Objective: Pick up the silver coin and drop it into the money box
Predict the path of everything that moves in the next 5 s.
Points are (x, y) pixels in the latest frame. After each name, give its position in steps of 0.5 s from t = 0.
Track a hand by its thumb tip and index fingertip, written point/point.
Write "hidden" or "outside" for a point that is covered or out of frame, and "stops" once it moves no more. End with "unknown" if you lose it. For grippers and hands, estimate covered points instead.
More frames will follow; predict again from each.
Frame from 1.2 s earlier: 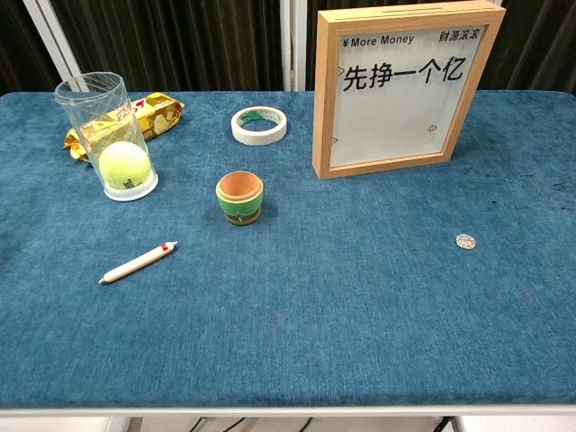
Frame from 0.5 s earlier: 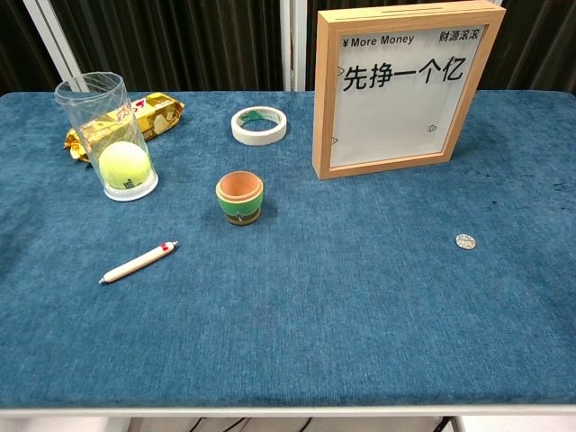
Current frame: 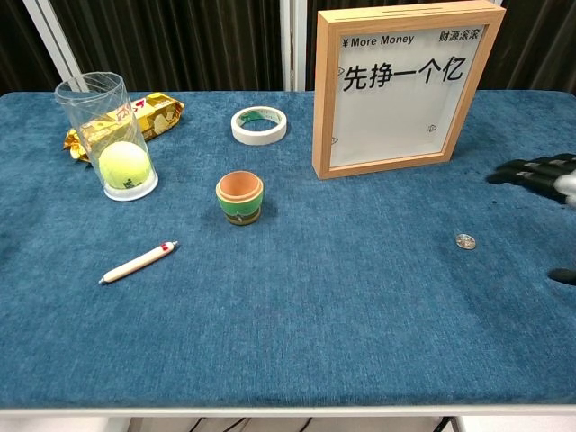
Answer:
silver coin: (465, 241) (465, 241) (465, 241) (466, 241) (468, 243) (468, 243) (473, 245) (480, 250) stops
black and white robot hand: (550, 274)/(488, 179) (517, 269)/(466, 198) (491, 265)/(459, 226) (481, 259)/(457, 235) (484, 259)/(464, 237) (484, 257)/(464, 238) (481, 254)/(467, 243) (481, 253)/(474, 249) (477, 253)/(469, 245) (472, 253)/(461, 239) (473, 251)/(472, 247)

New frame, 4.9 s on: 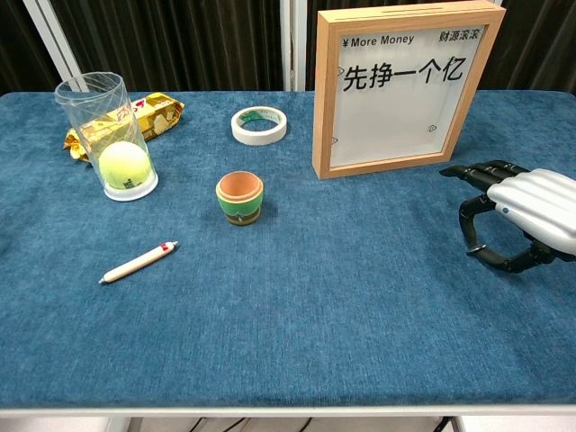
silver coin: (476, 248) (478, 246) hidden hidden hidden hidden hidden (411, 2) (409, 5) (393, 44) (358, 154)
black and white robot hand: (473, 251)/(472, 247) (475, 249)/(477, 244) outside outside outside outside outside (412, 2)/(411, 0) (411, 4)/(408, 1) (409, 4)/(405, 2) outside

